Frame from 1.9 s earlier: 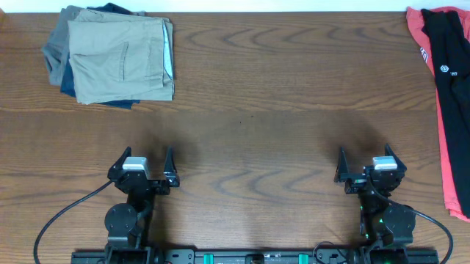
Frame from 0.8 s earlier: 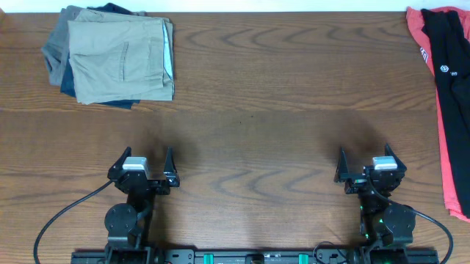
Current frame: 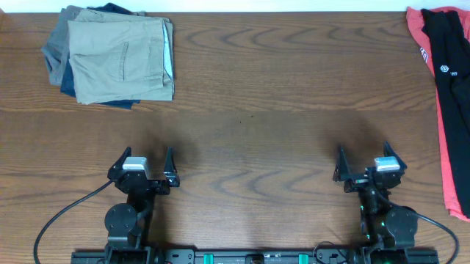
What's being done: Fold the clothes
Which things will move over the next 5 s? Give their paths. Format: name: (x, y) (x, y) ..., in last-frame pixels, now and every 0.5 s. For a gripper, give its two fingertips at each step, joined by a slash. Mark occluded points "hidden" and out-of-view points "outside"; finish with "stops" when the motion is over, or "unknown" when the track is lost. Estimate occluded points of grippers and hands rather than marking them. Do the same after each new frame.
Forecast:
black shirt: (457, 103) (457, 103) (457, 103) (457, 103) (457, 103) (457, 103) (457, 103) (457, 103) (457, 103) (458, 97) (452, 70)
robot's right gripper: (339, 145)/(381, 141) (307, 171)/(325, 152) (318, 164)/(342, 140) (358, 83)/(403, 86) (410, 51)/(456, 56) (456, 62)/outside (458, 79)/outside (459, 88)/outside (465, 92)/outside outside outside

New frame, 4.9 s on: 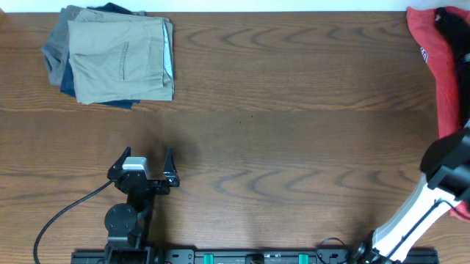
black shirt: (463, 73) (411, 59) (332, 61) (268, 65) (263, 78) (250, 97) (244, 104) (244, 104) (244, 104) (244, 106) (252, 112)
robot's right gripper: outside outside (239, 37)/(239, 37) (236, 82)/(236, 82) (209, 123)/(209, 123) (206, 123)/(226, 110) (272, 81)/(307, 71) (286, 90)/(309, 86) (279, 98)/(294, 95) (282, 97)/(282, 97) (306, 84)/(306, 84)

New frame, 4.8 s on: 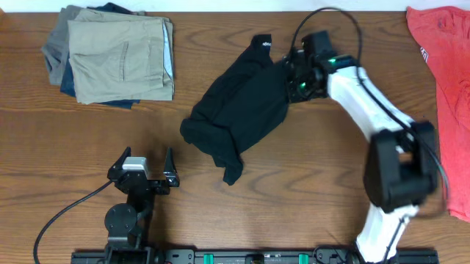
black shirt: (243, 109) (264, 117) (268, 119) (271, 120) stops
robot's left gripper: (131, 147)/(170, 148) (131, 147)/(170, 148) (131, 147)/(170, 148) (131, 147)/(169, 148) (131, 147)/(169, 148) (132, 146)/(171, 149) (179, 154)/(198, 161) (181, 152)/(205, 162) (212, 151)/(242, 164) (223, 158)/(254, 170) (227, 169)/(258, 179)
robot's right gripper: (289, 93)/(289, 93) (326, 98)/(333, 98) (313, 126)/(352, 126) (351, 125)/(386, 139) (360, 132)/(393, 152) stops

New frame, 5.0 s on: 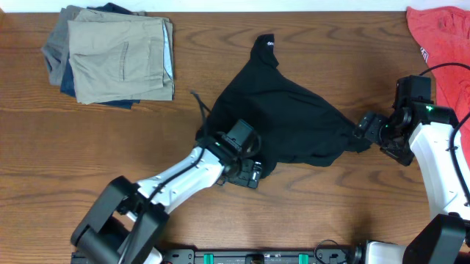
black shirt: (274, 122) (274, 122) (274, 122) (274, 122) (278, 127) (274, 133) (272, 137) stops
robot's left gripper: (227, 169)/(258, 179) (241, 175)/(258, 182) (253, 176)/(256, 177) (259, 169)/(260, 169) (231, 178)/(232, 178) (210, 197)/(211, 197) (195, 198)/(231, 200) (193, 196)/(226, 197) (189, 182)/(222, 182) (217, 180)/(248, 183) (218, 184)/(246, 189)
robot's right gripper: (359, 133)/(392, 153) (359, 133)/(392, 153) (359, 133)/(392, 153) (359, 133)/(392, 153) (360, 133)/(393, 153) (371, 134)/(408, 149) (351, 129)/(384, 145) (345, 131)/(377, 148) (337, 152)/(367, 167) stops

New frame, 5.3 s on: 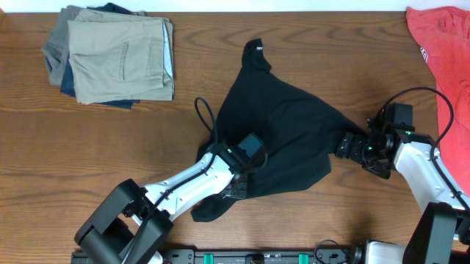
black shirt: (269, 140) (269, 140) (268, 140) (267, 141) (265, 142) (264, 144) (262, 147) (262, 148) (250, 150) (242, 151) (239, 151)
robot's left gripper: (220, 187)/(236, 190) (218, 181)/(223, 182) (233, 186)/(250, 187) (230, 193)/(243, 193) (227, 196)/(228, 196) (211, 189)/(212, 189) (199, 188)/(206, 187) (189, 188)/(190, 188) (141, 179)/(142, 178) (119, 182)/(119, 182) (119, 182)/(120, 182)
robot's right gripper: (337, 151)/(367, 166) (337, 151)/(367, 166) (337, 151)/(367, 166) (337, 151)/(367, 166) (337, 151)/(367, 166) (337, 151)/(367, 166) (337, 151)/(367, 166) (337, 151)/(367, 166) (330, 151)/(359, 166) (303, 166)/(329, 175) (299, 180)/(312, 183)

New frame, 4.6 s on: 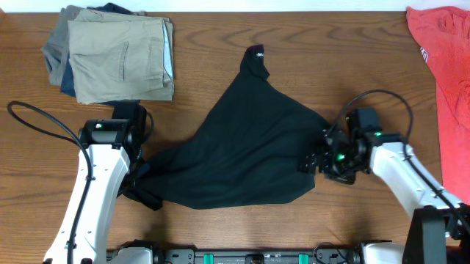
black shirt: (240, 151) (239, 151) (238, 151) (237, 149) (236, 147) (239, 151) (260, 110) (282, 70) (286, 90) (278, 123) (265, 147)
robot's left gripper: (119, 182)/(119, 182) (119, 182)/(120, 182) (119, 182)/(120, 182) (122, 184)/(123, 184) (120, 160)/(121, 160) (101, 124)/(102, 124) (153, 36)/(154, 36) outside (189, 86)/(190, 86) (158, 130)/(159, 130) (161, 162)/(162, 162)
robot's right gripper: (299, 169)/(324, 176) (302, 181)/(311, 184) (320, 178)/(320, 178) (359, 156)/(359, 156) (383, 138)/(383, 138) (408, 107)/(408, 107) (384, 51)/(384, 51) outside (413, 96)/(413, 96) (419, 120)/(419, 120) (393, 160)/(393, 160)

